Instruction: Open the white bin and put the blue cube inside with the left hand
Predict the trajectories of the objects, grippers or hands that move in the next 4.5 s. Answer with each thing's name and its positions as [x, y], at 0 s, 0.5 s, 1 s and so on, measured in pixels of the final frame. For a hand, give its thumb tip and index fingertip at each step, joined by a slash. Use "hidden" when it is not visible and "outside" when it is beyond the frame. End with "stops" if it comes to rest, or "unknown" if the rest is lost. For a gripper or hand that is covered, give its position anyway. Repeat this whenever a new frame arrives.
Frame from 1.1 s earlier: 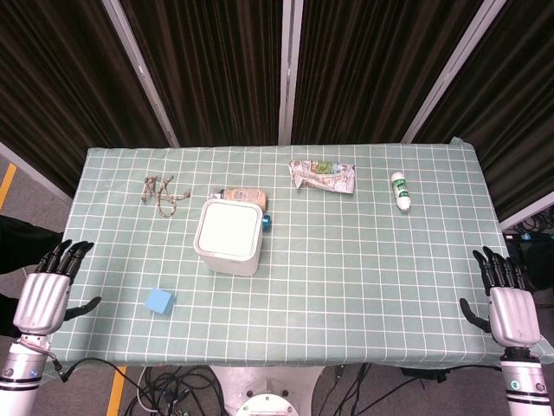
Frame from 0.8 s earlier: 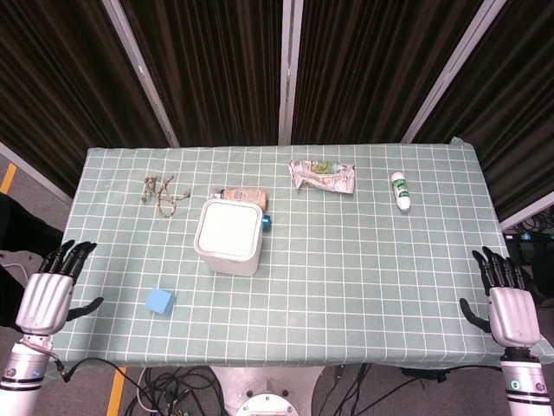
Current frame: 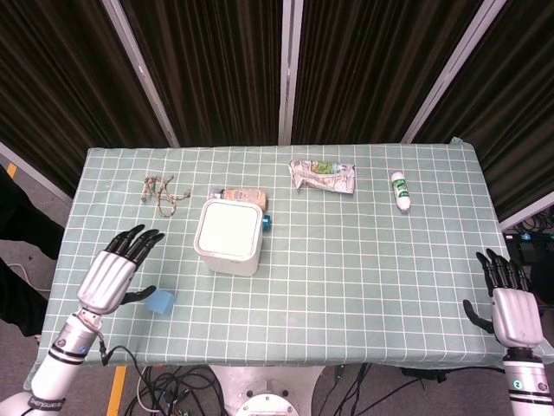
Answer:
blue cube: [160, 302] [160, 302] [160, 302] [160, 302] [160, 302] [160, 302] [160, 304] [147, 290] [180, 233] [223, 237]
left robot hand: [155, 288]/[164, 235] [196, 284]/[219, 236] [195, 282]/[218, 234] [160, 289]/[173, 237] [137, 318]/[146, 267] [148, 322]/[158, 283] [156, 315]/[163, 291] [145, 302]/[150, 277] [176, 247]/[182, 218] [204, 241]/[213, 190]

